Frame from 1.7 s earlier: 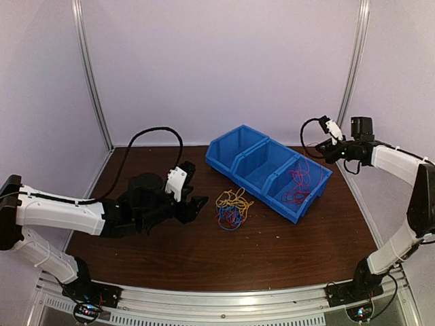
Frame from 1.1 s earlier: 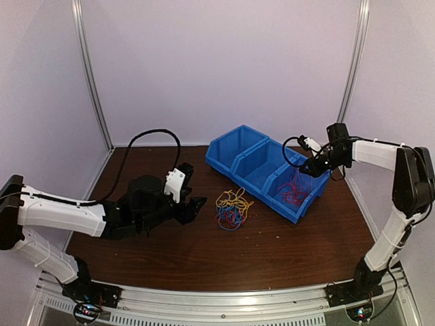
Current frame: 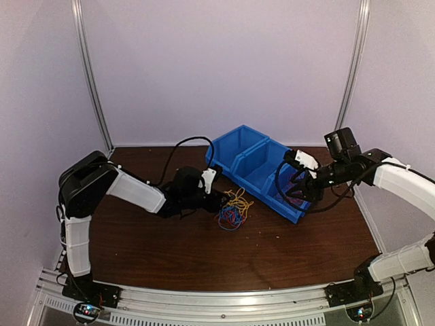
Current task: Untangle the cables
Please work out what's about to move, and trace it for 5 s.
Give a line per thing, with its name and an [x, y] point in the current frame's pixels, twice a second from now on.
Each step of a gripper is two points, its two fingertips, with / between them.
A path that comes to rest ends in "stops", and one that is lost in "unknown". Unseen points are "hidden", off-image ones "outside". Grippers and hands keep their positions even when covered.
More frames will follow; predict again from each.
red cable: [232, 217] [218, 224] [214, 227] [214, 227] [213, 227] [213, 227] [213, 227] [211, 219] [207, 206] [209, 192] [219, 165]
yellow cable: [235, 202] [214, 209] [207, 213] [207, 213] [206, 213] [205, 214] [205, 214] [206, 217] [208, 221] [212, 225] [216, 226]
yellow cable: [232, 203] [212, 211] [205, 215] [205, 215] [204, 215] [203, 215] [203, 215] [204, 217] [204, 222] [209, 226] [213, 228]
blue cable: [230, 217] [218, 222] [215, 225] [215, 225] [215, 225] [215, 225] [215, 225] [212, 220] [207, 212] [211, 216] [218, 222]
robot's left gripper: [221, 196]/[230, 200] [199, 224]/[205, 226] [180, 209]/[189, 213] [171, 205]/[181, 209] [172, 210]/[182, 214] [173, 211]/[183, 215] [173, 210]/[183, 214] [174, 209]/[184, 213] [187, 207]/[195, 216] [212, 196]/[217, 201] [218, 209]/[220, 210]
robot's right gripper: [287, 194]/[291, 181] [244, 220]/[244, 209] [213, 226]/[213, 219] [211, 225]/[211, 221] [209, 215]/[209, 215] [210, 218]/[211, 213] [212, 225]/[212, 219] [210, 220]/[210, 220] [205, 192]/[205, 191] [202, 187]/[202, 186] [228, 103]/[228, 102]

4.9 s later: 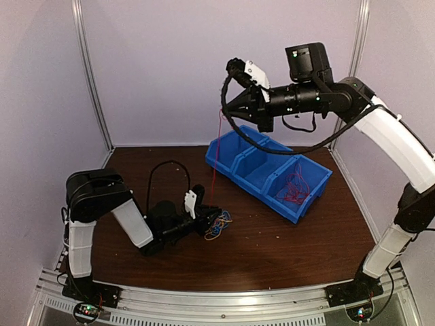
red cable: [215, 168] [243, 140] [270, 115] [285, 104] [292, 117] [294, 130] [289, 137] [289, 134] [319, 99] [341, 100] [341, 109]
yellow cable: [216, 227] [215, 222] [213, 217] [210, 213] [210, 214] [210, 216] [212, 217] [213, 217] [200, 218] [193, 219] [191, 219]
yellow cable: [213, 228] [212, 225] [209, 221] [205, 218] [204, 218] [204, 218] [205, 219] [207, 219] [196, 221] [189, 221] [188, 221]
blue cable: [218, 223] [215, 218] [209, 216] [200, 213] [203, 217] [207, 221] [211, 223] [213, 224] [200, 228] [193, 230] [192, 229]
robot's left gripper: [218, 209]/[221, 210] [213, 213]/[216, 215] [205, 218]/[209, 221] [195, 219]/[201, 222] [190, 217]/[197, 220] [190, 207]/[198, 213] [224, 204]/[231, 211] [231, 217]/[232, 219] [211, 224]/[211, 225] [208, 223]/[208, 223] [202, 222]/[203, 223]
robot's right gripper: [222, 112]/[223, 112] [262, 68]/[262, 68] [312, 37]/[312, 37] [341, 20]/[342, 20] [362, 16]/[362, 16] [341, 44]/[341, 44] [337, 51]/[338, 51] [340, 49]/[340, 48] [371, 16]/[372, 16] [363, 33]/[364, 33] [359, 42]/[359, 42]

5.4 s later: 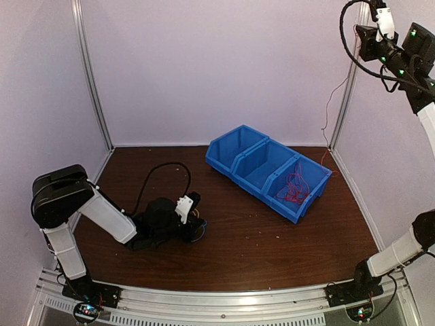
red cable: [336, 109] [324, 125] [313, 145] [303, 172] [302, 181] stops
robot's right gripper: [356, 28]/[356, 28] [345, 17]/[345, 17] [317, 109]/[317, 109] [310, 149]/[310, 149] [301, 168]/[308, 164] [321, 168]/[327, 164] [331, 181]/[335, 178] [327, 185]/[330, 181] [331, 182]/[331, 182] [330, 182]/[333, 177] [328, 181]/[330, 179]

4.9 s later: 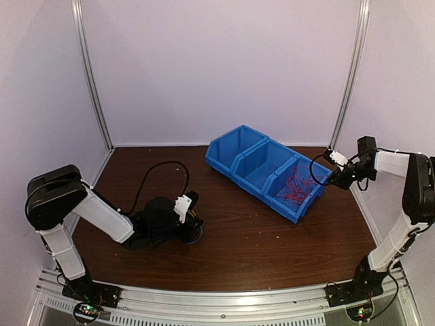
red cable: [295, 190] [295, 190] [295, 190] [295, 190] [295, 190] [295, 190] [296, 190] [300, 193] [305, 195] stops
red cable: [302, 182] [303, 181] [306, 179] [295, 188] [295, 189] [295, 190] [296, 190] [301, 192] [306, 194] stops
yellow cable: [186, 219] [186, 219] [186, 219] [185, 217] [184, 216] [184, 216] [184, 216] [185, 216] [188, 219] [196, 239] [198, 249]
yellow cable: [184, 220] [184, 220] [184, 220] [181, 218] [178, 218] [177, 217] [179, 218] [181, 219] [184, 224] [190, 243] [193, 252]
blue cable: [188, 230] [188, 230] [188, 230] [186, 227] [184, 224] [183, 224] [183, 224] [183, 224] [185, 228] [191, 248] [193, 257]
robot's left gripper: [198, 219]/[202, 222] [198, 220]/[202, 223] [200, 219]/[204, 222] [201, 206]/[209, 213] [179, 185]/[195, 193] [176, 194]/[193, 200] [169, 201]/[186, 206] [169, 202]/[185, 207] [176, 212]/[191, 217] [192, 237]/[200, 244] [186, 224]/[195, 233]
robot's right gripper: [328, 181]/[331, 177] [329, 177]/[330, 176] [325, 160]/[325, 160] [306, 163]/[316, 155] [291, 174]/[298, 163] [256, 187]/[262, 176] [236, 186]/[243, 175] [252, 201]/[256, 194] [253, 196]/[258, 182] [228, 211]/[229, 197] [217, 248]/[212, 231]

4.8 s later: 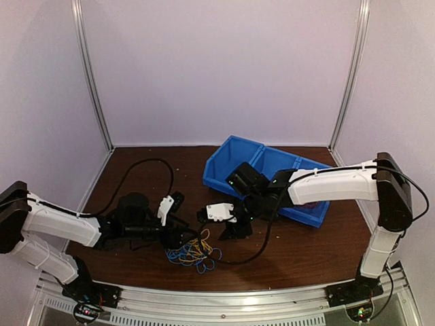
yellow cable: [198, 248] [198, 250] [197, 250] [197, 244] [197, 235] [202, 231] [207, 237] [209, 238] [203, 241] [199, 242] [197, 242]
yellow cable: [193, 252] [193, 252] [190, 251] [191, 250] [192, 247] [192, 239] [190, 238] [190, 239] stops
blue cable: [194, 257] [193, 256] [190, 257] [189, 257] [189, 256] [194, 247] [194, 243] [191, 242] [190, 245] stops
robot's left gripper: [189, 226]/[198, 235] [179, 225]/[190, 233] [176, 220]/[187, 227] [181, 222]/[189, 234] [206, 217]/[215, 227] [202, 227]/[207, 231] [194, 227]/[198, 230] [193, 221]/[198, 225] [187, 229]/[192, 232] stops
robot's right gripper: [220, 240]/[217, 223] [212, 244]/[208, 230] [205, 231]/[205, 231] [203, 219]/[203, 219] [202, 210]/[202, 210] [201, 142]/[201, 141] [228, 86]/[228, 86] [234, 220]/[233, 207] [217, 244]/[216, 233] [204, 242]/[204, 235] [201, 246]/[200, 239]

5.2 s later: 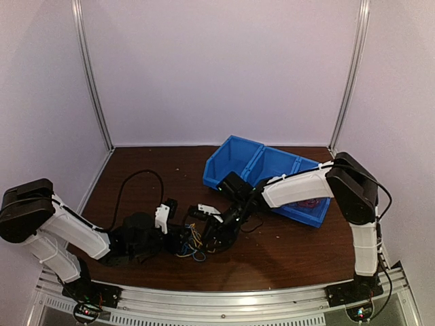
yellow cable: [197, 242] [199, 237] [200, 208] [208, 162] [234, 104] [253, 102] [316, 69] [270, 112] [288, 109] [282, 118] [286, 120]
yellow cable: [188, 241] [188, 240] [192, 236] [195, 228] [193, 220] [180, 218] [174, 218] [172, 213] [168, 210] stops
blue cable: [190, 247] [191, 247] [194, 245] [197, 243] [198, 245] [191, 242] [187, 240] [186, 239] stops
robot's left gripper: [187, 229]/[192, 231] [187, 229]/[192, 231] [195, 228]/[201, 230] [199, 227]/[205, 230] [194, 231]/[201, 235] [176, 228]/[184, 231] [169, 227]/[179, 231] [166, 220]/[179, 224] [160, 216]/[173, 219] stops
robot's right gripper: [203, 250]/[202, 242] [201, 246]/[201, 245] [187, 167]/[187, 166] [208, 110]/[208, 110] [263, 19]/[263, 19] [298, 1]/[298, 1] [305, 1]/[306, 0] [290, 42]/[290, 42] [289, 53]/[290, 53] [289, 53]/[289, 53] [287, 60]/[287, 60]

